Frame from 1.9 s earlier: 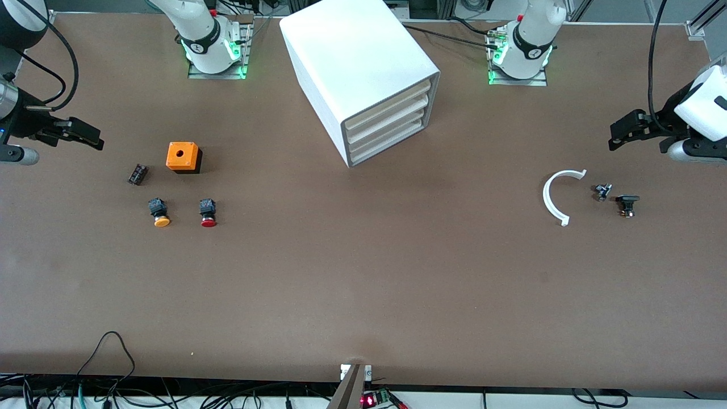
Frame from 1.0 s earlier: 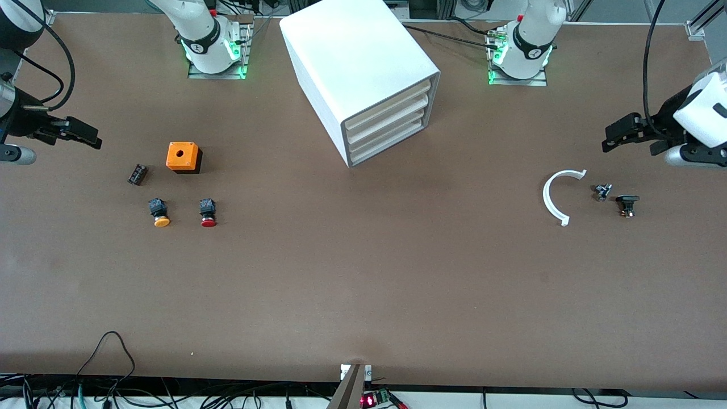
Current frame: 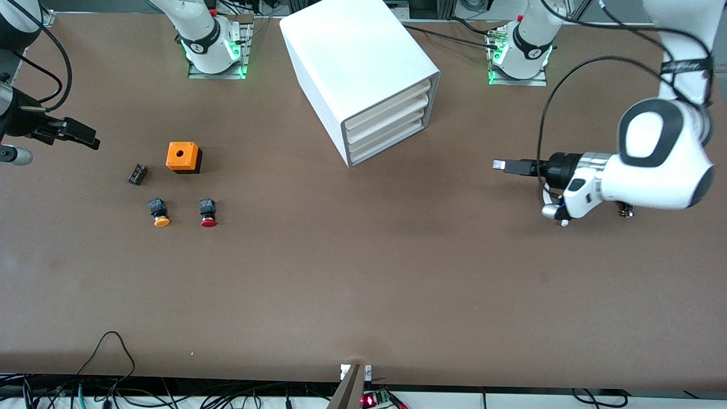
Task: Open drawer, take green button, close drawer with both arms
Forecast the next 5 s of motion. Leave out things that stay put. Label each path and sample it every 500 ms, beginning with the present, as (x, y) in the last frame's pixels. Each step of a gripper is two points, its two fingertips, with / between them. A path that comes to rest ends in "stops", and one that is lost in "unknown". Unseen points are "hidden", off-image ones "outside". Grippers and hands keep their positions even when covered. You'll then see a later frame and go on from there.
white drawer: (366, 98) (366, 98) (366, 98) (366, 98) (366, 98) (376, 114) (389, 135) (398, 149) stops
robot's left gripper: (496, 164)/(518, 165) (443, 164)/(465, 165) (401, 154)/(419, 158) (388, 131)/(405, 137) (387, 122)/(395, 125) (409, 163)/(415, 165) (422, 195)/(437, 198) (477, 216)/(496, 222) (541, 184)/(574, 202) (593, 148)/(638, 162) (611, 135)/(660, 147)
robot's right gripper: (55, 141)/(96, 146) (55, 143)/(96, 148) (72, 150)/(111, 154) (114, 169)/(150, 170) (147, 185)/(183, 182) (198, 199)/(235, 189) (309, 194)/(341, 171) (371, 189)/(395, 163) (386, 175)/(403, 149) (386, 178)/(397, 150) (389, 170)/(397, 141)

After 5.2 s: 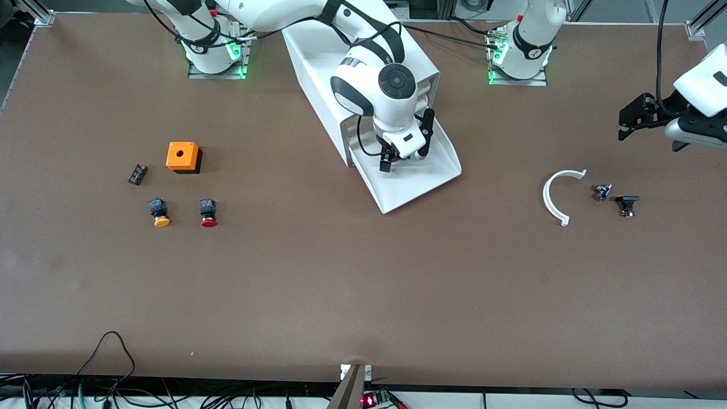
white drawer: (398, 149) (398, 149) (398, 149) (398, 149) (398, 149) (398, 149) (398, 149) (398, 149) (398, 149) (392, 140) (379, 119)
green button: hidden hidden hidden hidden hidden hidden (416, 162) (359, 183) (295, 206) (258, 217) (252, 213)
robot's left gripper: (620, 137)/(670, 148) (628, 128)/(678, 136) (628, 129)/(677, 137) (630, 131)/(680, 138) (629, 135)/(679, 143) (609, 147)/(655, 156) (591, 164)/(634, 173) (545, 193)/(583, 193) (461, 217)/(491, 208) (424, 202)/(452, 194) (405, 182)/(432, 173)
robot's right gripper: (385, 167)/(391, 138) (381, 168)/(386, 140) (384, 172)/(389, 143) (384, 171)/(388, 149) (389, 169)/(391, 158) (391, 168)/(392, 157) (404, 166)/(407, 155) (384, 191)/(391, 181) (294, 213)/(306, 207) (222, 210)/(235, 207) (233, 207)/(244, 207)

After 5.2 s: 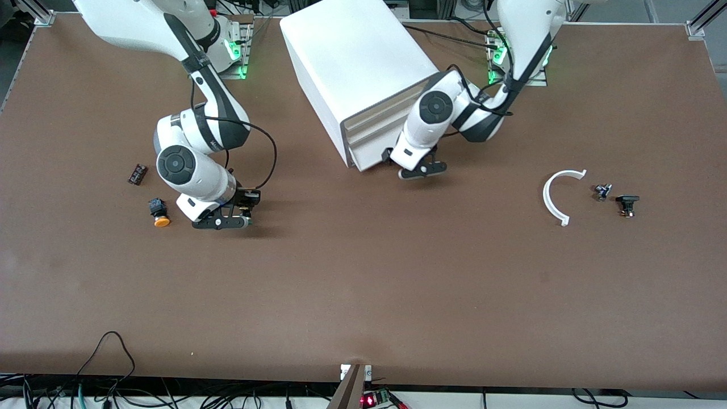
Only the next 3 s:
white drawer: (374, 110) (367, 100) stops
robot's left gripper: (390, 162)/(417, 157) (388, 152)/(415, 147) (381, 142)/(409, 140) (408, 179)/(436, 171) (490, 203)/(524, 198) (577, 145)/(624, 142) (599, 148)/(645, 148)
robot's right gripper: (240, 204)/(251, 204) (239, 203)/(252, 203) (214, 199)/(247, 201) (148, 194)/(188, 201) (55, 180)/(99, 196) (29, 163)/(74, 171) (42, 142)/(85, 148)

